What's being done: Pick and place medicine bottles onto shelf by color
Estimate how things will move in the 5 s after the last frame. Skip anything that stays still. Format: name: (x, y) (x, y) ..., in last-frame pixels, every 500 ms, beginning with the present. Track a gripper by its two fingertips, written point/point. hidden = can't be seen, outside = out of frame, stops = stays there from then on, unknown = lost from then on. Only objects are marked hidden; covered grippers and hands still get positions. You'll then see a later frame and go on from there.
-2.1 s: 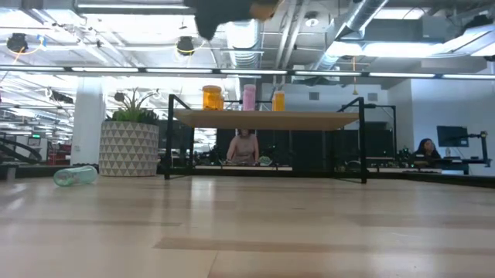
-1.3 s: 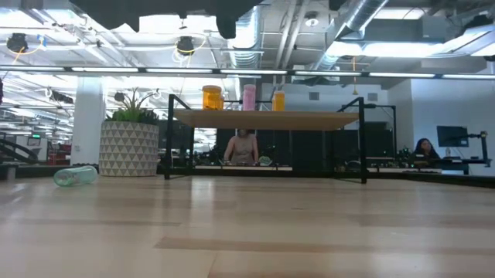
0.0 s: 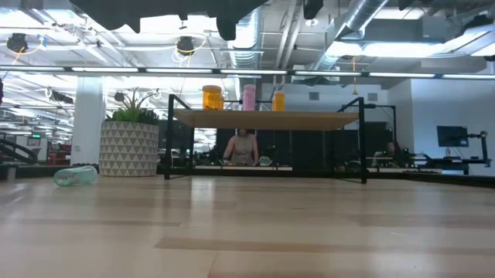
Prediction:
orange medicine bottle: hidden (277, 0) (277, 19) (277, 51) (278, 83) (281, 94) (287, 90) (289, 89) (285, 94) (280, 98) (280, 98)
robot's left gripper: outside outside (257, 14)/outside (220, 12)/outside (220, 15)/outside stops
robot's right gripper: outside outside outside/(284, 3) (278, 51)/(280, 58) (271, 85)/(274, 89) (281, 78)/(283, 83) (285, 73)/(288, 78) (285, 76)/(289, 80) (278, 81)/(282, 86) (275, 88)/(280, 92) (275, 88)/(281, 94)

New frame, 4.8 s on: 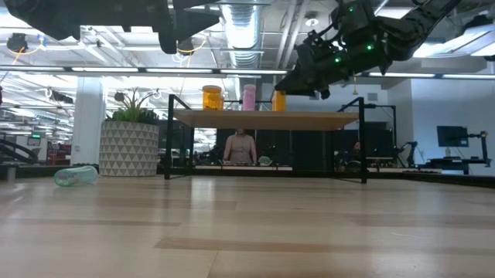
translucent green medicine bottle: (76, 176) (76, 176) (76, 176) (76, 176) (76, 176) (76, 176) (76, 176) (79, 176) (115, 158) hidden hidden
robot's left gripper: (220, 18)/outside (220, 19)/outside (221, 24)/(226, 4) outside (130, 106)/(145, 94) (81, 144)/(102, 144) (66, 172)/(86, 175) (58, 187)/(76, 190) (77, 182)/(84, 184) (198, 87)/(202, 80) outside
robot's right gripper: (275, 88)/(280, 93) (282, 81)/(288, 88) (314, 37)/(315, 53) outside outside outside outside outside outside outside outside

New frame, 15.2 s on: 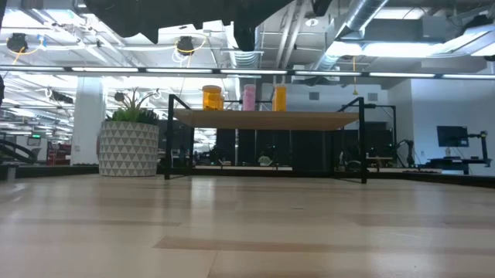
translucent green medicine bottle: hidden hidden (309, 23) (305, 61) (310, 85) (308, 99) (306, 107) stops
robot's left gripper: outside (286, 24)/(291, 3) (249, 19)/(254, 2) (226, 9)/outside (226, 11)/outside (226, 12)/outside (226, 14)/outside (226, 14)/outside (226, 19)/(229, 2) (226, 18)/outside outside
robot's right gripper: outside outside outside/(298, 7) (294, 56)/(298, 61) (299, 79)/(302, 84) (298, 96)/(302, 99) (296, 102)/(299, 106) (295, 102)/(299, 106) (299, 94)/(305, 100) (324, 63)/(327, 72) (378, 23)/(375, 44)

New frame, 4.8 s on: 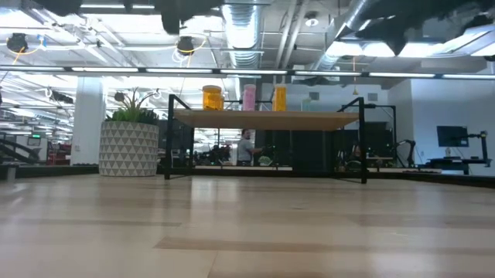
robot's left gripper: (225, 1)/outside outside outside outside outside outside outside outside outside stops
robot's right gripper: (357, 19)/(354, 37) (408, 23)/(403, 48) outside outside outside outside outside outside outside outside (387, 35)/(391, 46)

